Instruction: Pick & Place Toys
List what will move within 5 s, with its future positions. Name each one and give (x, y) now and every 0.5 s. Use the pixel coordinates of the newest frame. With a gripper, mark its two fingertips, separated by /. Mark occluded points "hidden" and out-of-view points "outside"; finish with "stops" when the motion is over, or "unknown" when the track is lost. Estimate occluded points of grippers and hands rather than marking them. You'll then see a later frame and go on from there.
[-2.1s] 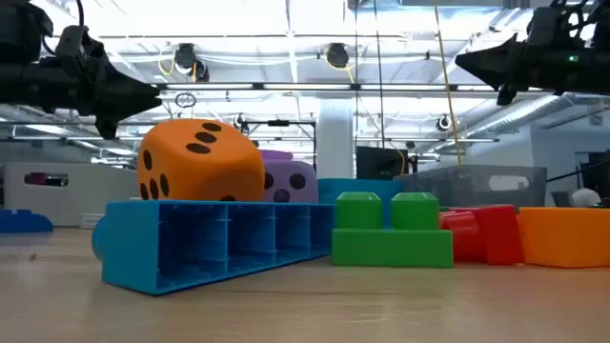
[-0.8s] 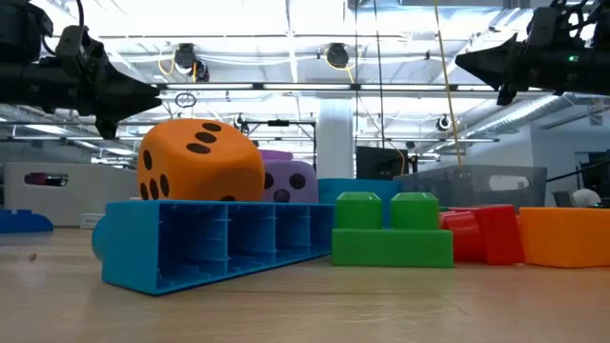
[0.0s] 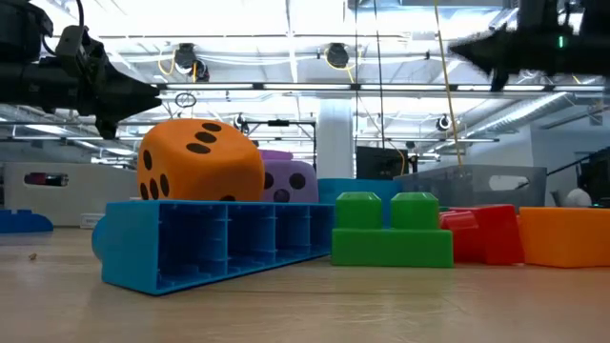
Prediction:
white plastic bin: (76, 194) (76, 194) (76, 194) (76, 194) (76, 194) (76, 194) (76, 194) (76, 194) (80, 194) (84, 194) (89, 194)
robot's left gripper: (165, 104)/(164, 95) (165, 104)/(164, 95) (162, 56)/(158, 43) outside outside outside outside outside outside outside outside
robot's right gripper: (447, 39)/(447, 39) (395, 7)/(395, 7) outside outside outside outside outside outside outside outside outside

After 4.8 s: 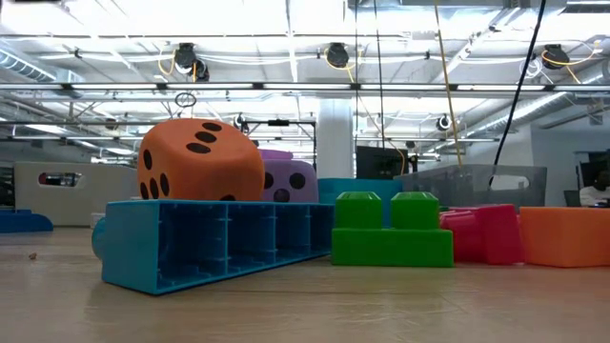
orange foam die: (200, 177) (200, 177) (200, 177) (200, 177) (200, 177) (205, 178) (212, 178) (219, 177) (226, 175) stops
purple foam die: (283, 195) (283, 195) (283, 195) (283, 195) (283, 195) (283, 195) (285, 195) (290, 195) (295, 195) stops
robot's left gripper: outside (3, 21)/outside (74, 149)/(86, 129) (104, 202)/(132, 174) (126, 221)/(166, 184) (163, 229)/(194, 198) (188, 202)/(203, 184) (213, 96)/(217, 82) outside outside outside

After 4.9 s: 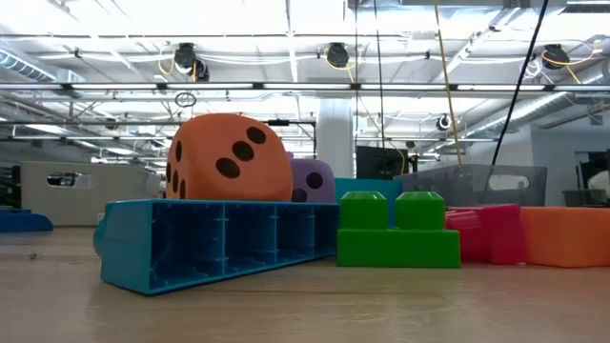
white block: hidden hidden hidden hidden hidden hidden (385, 41) (438, 102) (446, 164) (448, 182) hidden
robot's right gripper: outside outside outside outside outside outside (389, 31)/(394, 35) (439, 91)/(444, 93) (443, 151)/(449, 154) (437, 164)/(443, 168) (441, 177)/(447, 181)

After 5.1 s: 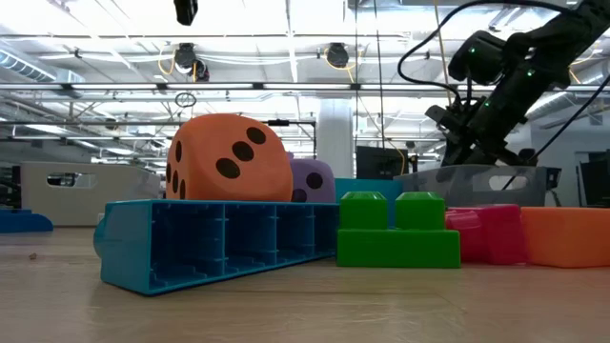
robot's left gripper: outside outside outside outside outside outside outside outside outside outside (220, 64)/(240, 14)
robot's right gripper: (440, 177)/(447, 181) (437, 176)/(447, 181) (439, 176)/(449, 180) (427, 134)/(434, 141) (405, 24)/(404, 38) outside outside outside outside outside/(392, 5) (403, 16)/(406, 28)

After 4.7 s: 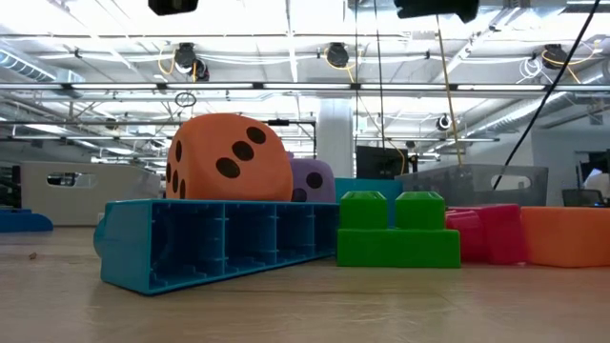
orange foam die: (229, 174) (229, 174) (231, 174) (241, 175) (238, 175) (240, 173) (248, 173) stops
long blue block: (216, 243) (216, 243) (218, 243) (222, 242) (222, 242) (222, 242) (228, 240) (234, 237) (237, 235) (240, 235) (243, 237)
green two-stud block: (397, 232) (397, 232) (400, 232) (408, 232) (408, 232) (408, 232) (413, 234) (417, 234) (418, 234) stops
robot's left gripper: (243, 3)/outside (216, 92)/(243, 32) (209, 137)/(239, 89) (209, 163)/(243, 105) (209, 167)/(245, 116) (209, 166)/(243, 112) (211, 170)/(248, 113) (218, 176)/(258, 116) (212, 177)/(250, 116) (198, 179)/(226, 119) (199, 174)/(220, 126)
robot's right gripper: (398, 10)/(401, 20) (401, 8)/(403, 20) outside/(400, 13) stops

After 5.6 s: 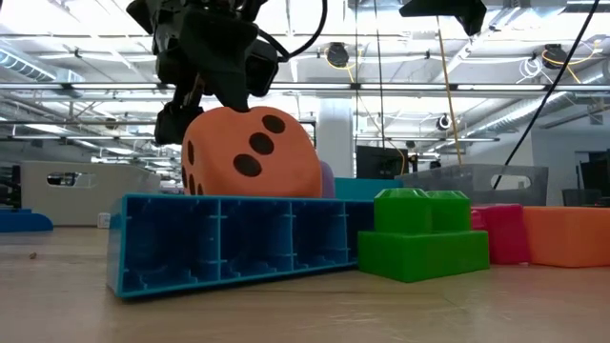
orange foam die: (252, 171) (252, 179) (252, 186) (252, 189) (252, 189) (262, 189) (275, 189) (272, 179) (265, 137) (231, 74) (192, 63)
long blue block: (245, 242) (276, 256) (307, 271) (319, 276) stops
green two-stud block: (423, 235) (483, 239) (543, 242) (567, 244) stops
robot's left gripper: (207, 167)/(229, 120) (217, 147)/(236, 106) (226, 148)/(245, 112) (225, 163)/(255, 112) (222, 182)/(253, 128) (229, 204)/(263, 140) (231, 200)/(252, 160) (240, 185)/(260, 145) (247, 138)/(264, 95) (221, 69)/(233, 34) (162, 61)/(176, 38)

